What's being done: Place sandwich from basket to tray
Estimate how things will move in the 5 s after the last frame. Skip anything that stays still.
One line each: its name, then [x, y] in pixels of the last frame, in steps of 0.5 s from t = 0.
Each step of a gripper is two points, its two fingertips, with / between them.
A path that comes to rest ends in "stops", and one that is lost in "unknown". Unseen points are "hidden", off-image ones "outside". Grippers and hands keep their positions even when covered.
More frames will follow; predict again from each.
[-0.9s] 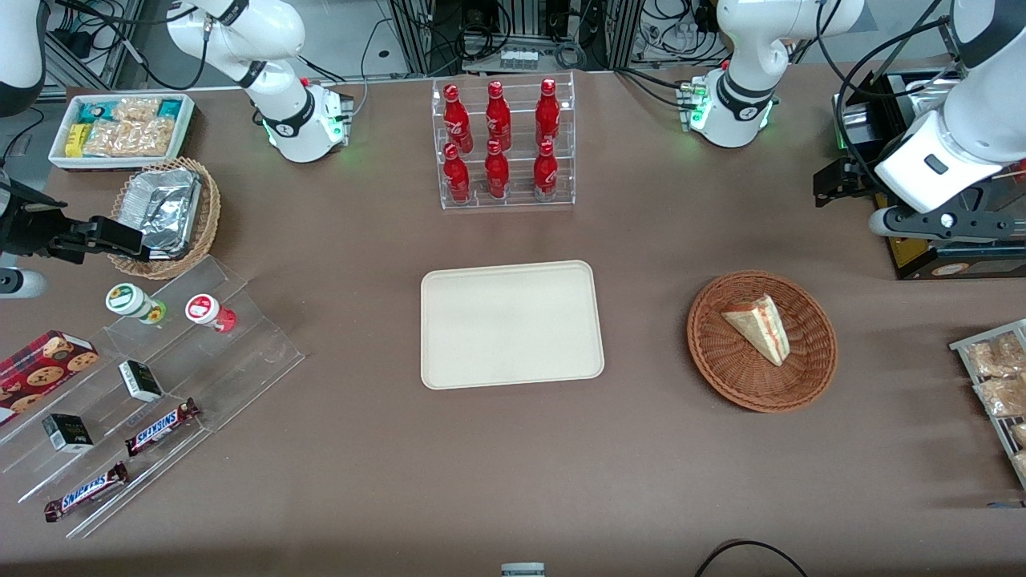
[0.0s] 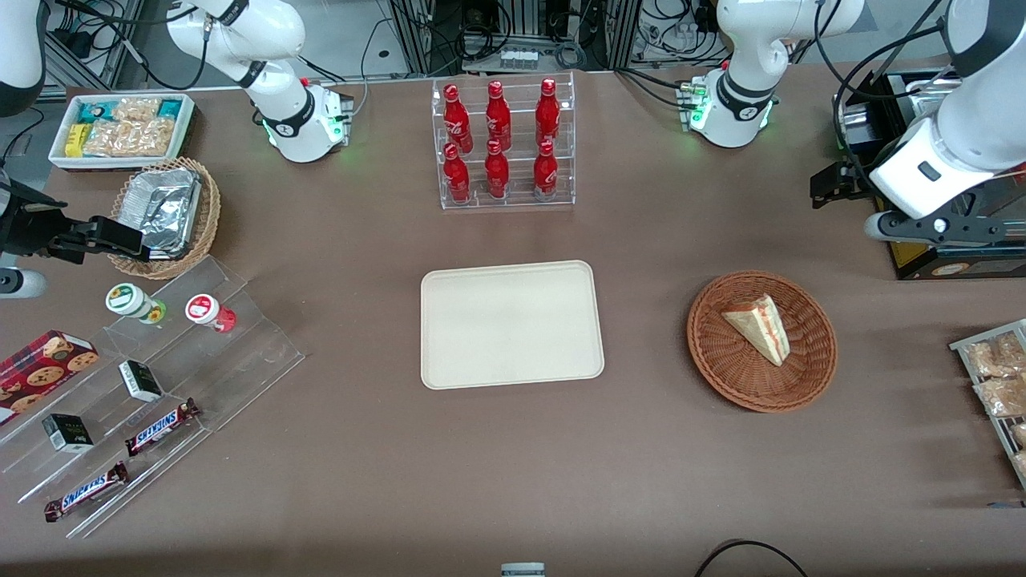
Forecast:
wrapped triangular sandwich: [761, 327] [761, 327] [761, 327] [761, 327] [761, 327] [761, 327] [761, 327] [761, 327] [763, 326] [757, 321] [696, 313]
gripper: [817, 203]/[882, 207] [795, 233]/[854, 236] [770, 267]/[822, 264] [755, 289]/[802, 283] [755, 307]/[796, 290] [755, 324]/[787, 297] [748, 328]/[780, 302] [744, 328]/[771, 303] [752, 319]/[762, 310] [753, 309]/[759, 305] [696, 290]/[703, 286]

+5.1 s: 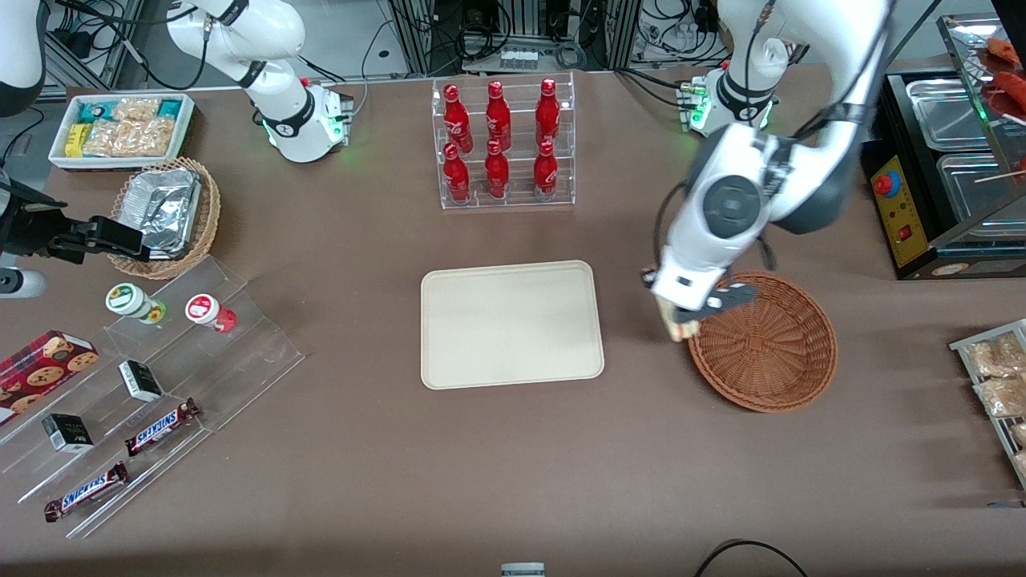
wrapped triangular sandwich: [677, 311] [585, 303] [532, 306] [518, 313] stops
gripper: [669, 282]/[677, 280] [583, 274]/[590, 273] [526, 283]/[534, 282] [514, 296]/[521, 296] [514, 303]/[521, 301] [509, 305]/[527, 302] [493, 306]/[535, 299] [501, 290]/[549, 280] [564, 302]/[617, 301] [675, 303]/[733, 309] [753, 284]/[813, 293]

